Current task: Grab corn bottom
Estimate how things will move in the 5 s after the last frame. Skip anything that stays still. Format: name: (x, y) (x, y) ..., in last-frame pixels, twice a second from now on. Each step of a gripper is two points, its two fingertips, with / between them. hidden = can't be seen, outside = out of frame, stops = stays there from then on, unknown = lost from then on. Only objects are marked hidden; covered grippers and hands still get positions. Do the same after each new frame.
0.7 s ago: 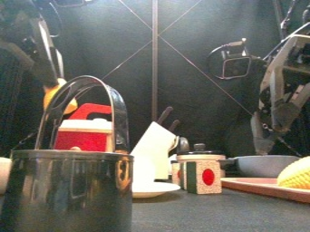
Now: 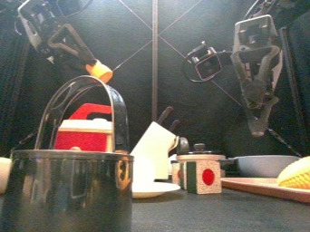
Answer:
short yellow corn piece: (99, 71) (95, 75) (90, 79) (89, 81) (89, 83) (89, 84) (88, 85) (88, 88) (88, 90) (87, 92) (87, 93)
tapered yellow corn piece: (301, 174) (301, 174) (301, 174) (297, 176) (293, 175) (267, 170) (255, 171) stops
left gripper: (94, 65)/(89, 70) (89, 68)/(85, 75) (84, 70)/(80, 79) (83, 72)/(79, 81) (83, 74)/(79, 83) (83, 75)/(79, 84) (83, 77)/(79, 85) (84, 79)/(79, 87) (85, 82)/(79, 89) (84, 84)/(78, 91) (84, 85)/(77, 91)
right gripper: (255, 108)/(258, 135) (278, 138)/(274, 153) (300, 168)/(290, 170) (308, 171)/(293, 167) (294, 174)/(303, 168) (257, 163)/(283, 167) (240, 158)/(276, 175) (243, 144)/(271, 160) (257, 146)/(260, 155) (265, 166)/(255, 164) (274, 181)/(259, 171)

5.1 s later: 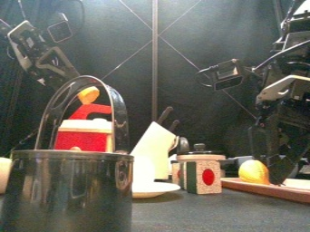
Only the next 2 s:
right gripper: (276, 184)/(260, 172) (278, 180)/(271, 172) (272, 170)/(273, 164) (272, 170)/(275, 170) (264, 173)/(270, 174)

